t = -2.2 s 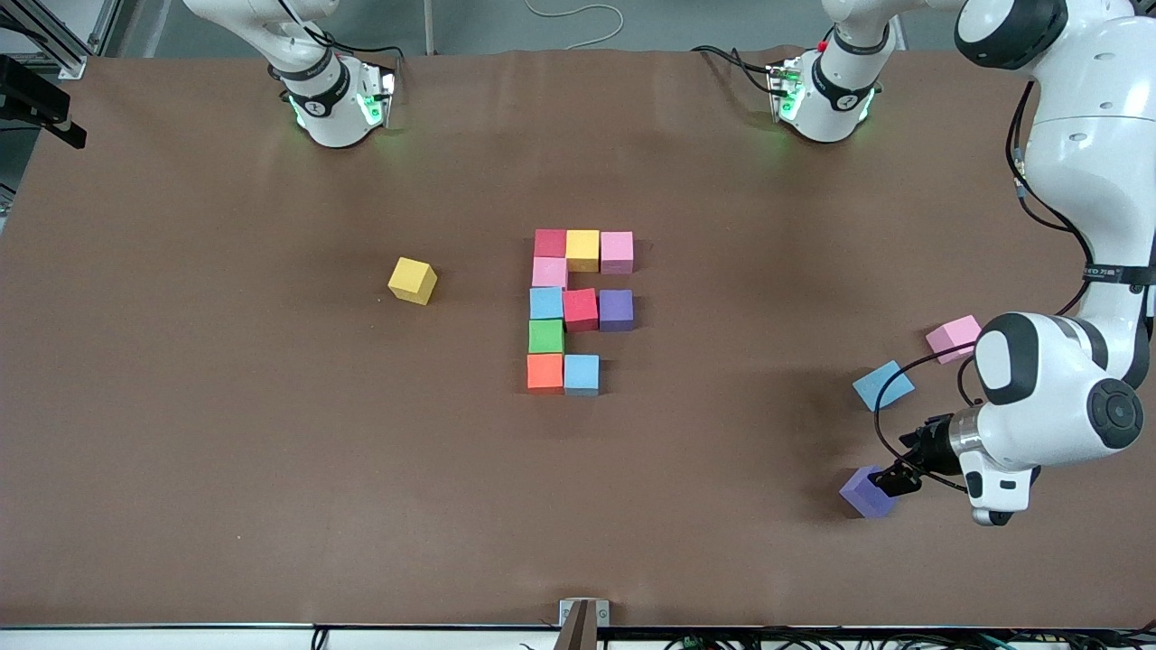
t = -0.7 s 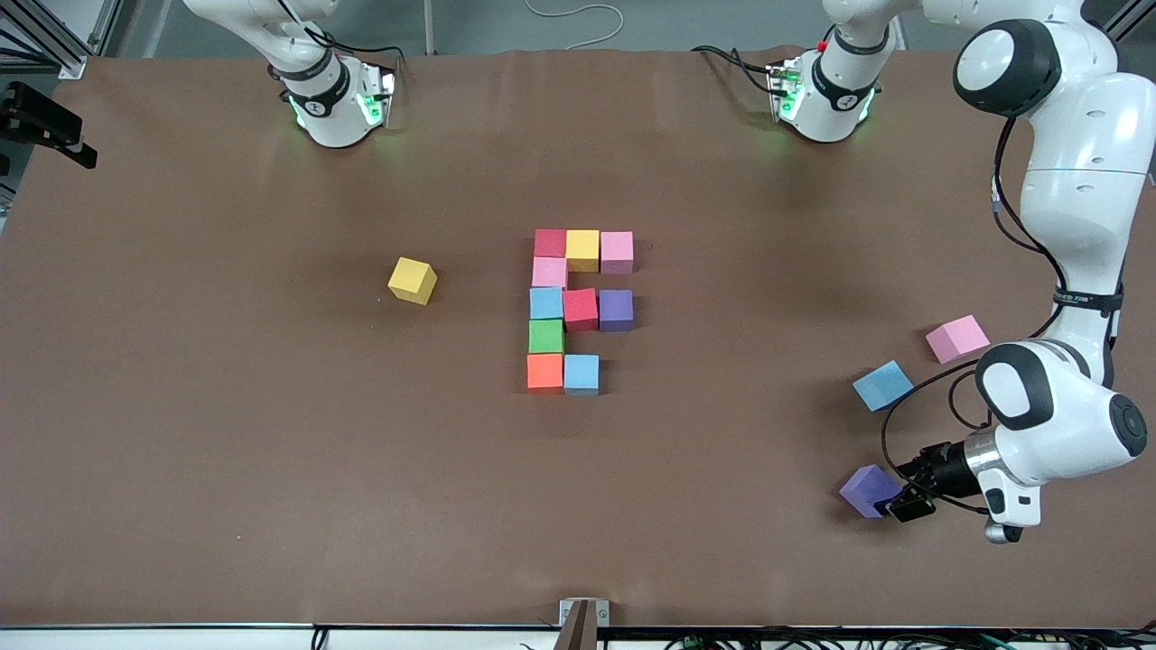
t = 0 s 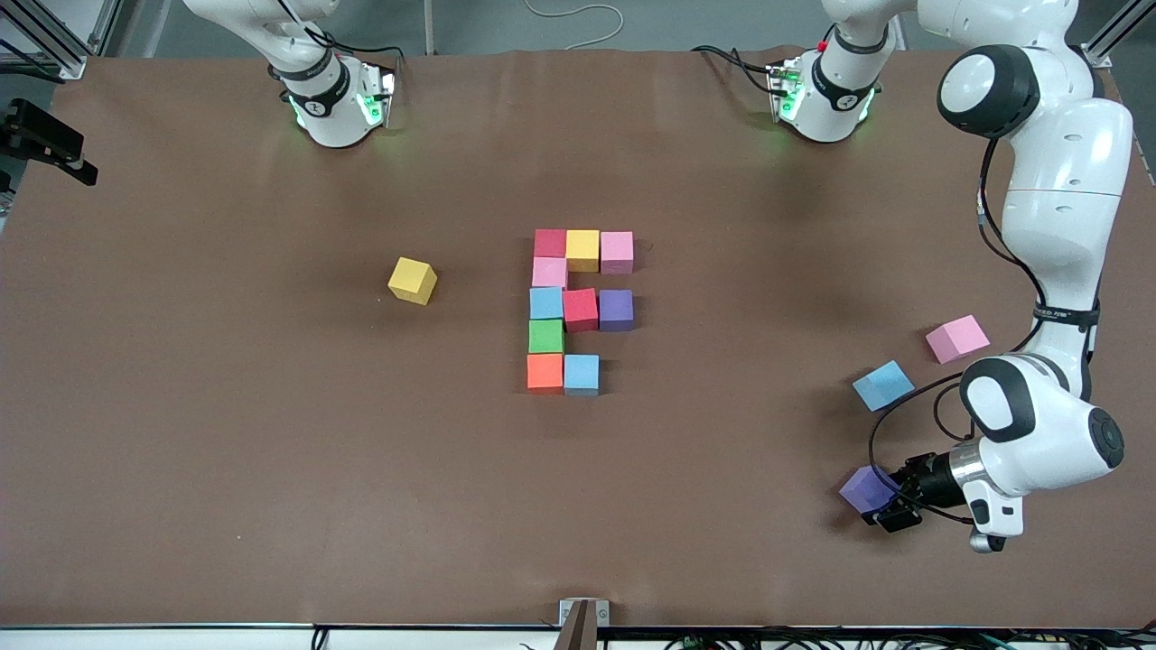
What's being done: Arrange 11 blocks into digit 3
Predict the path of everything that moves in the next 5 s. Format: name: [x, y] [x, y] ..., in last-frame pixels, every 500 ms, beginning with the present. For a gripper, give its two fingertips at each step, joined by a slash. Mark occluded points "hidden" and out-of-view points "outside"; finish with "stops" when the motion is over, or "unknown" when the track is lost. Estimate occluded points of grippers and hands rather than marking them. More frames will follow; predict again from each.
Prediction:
purple block: [869, 493] [857, 490] [810, 476] [730, 441] [676, 420] [647, 406] [630, 390] [623, 383] [619, 378] stops
robot's left gripper: [869, 520]/[886, 486] [867, 516]/[879, 492] [801, 499]/[812, 473] [725, 463]/[731, 433] [687, 434]/[685, 404] [658, 423]/[652, 395] [641, 404]/[636, 376] [634, 398]/[630, 371] [629, 394]/[625, 367] stops

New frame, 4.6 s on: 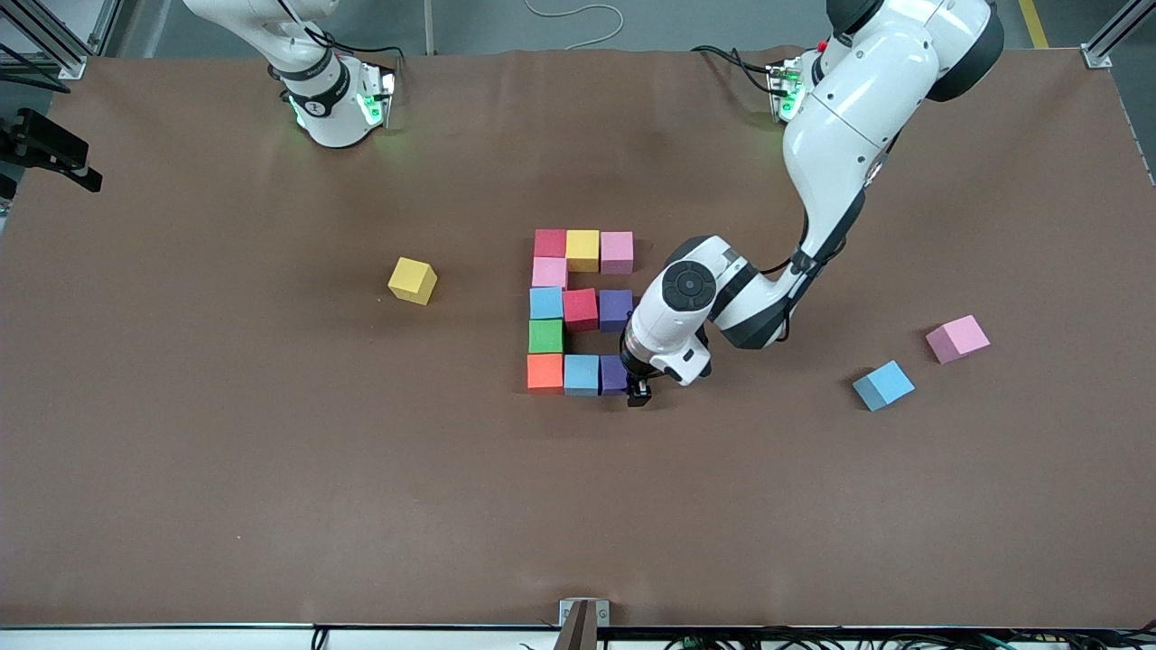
robot's left gripper: [626, 391]/[622, 364] [625, 391]/[622, 364] [621, 392]/[618, 365] [622, 393]/[618, 366] [624, 403]/[617, 358] [629, 405]/[622, 358] [685, 388]/[685, 336] [806, 374]/[842, 323] [955, 339]/[1026, 312] [988, 263]/[1071, 251] [985, 197]/[1064, 190]

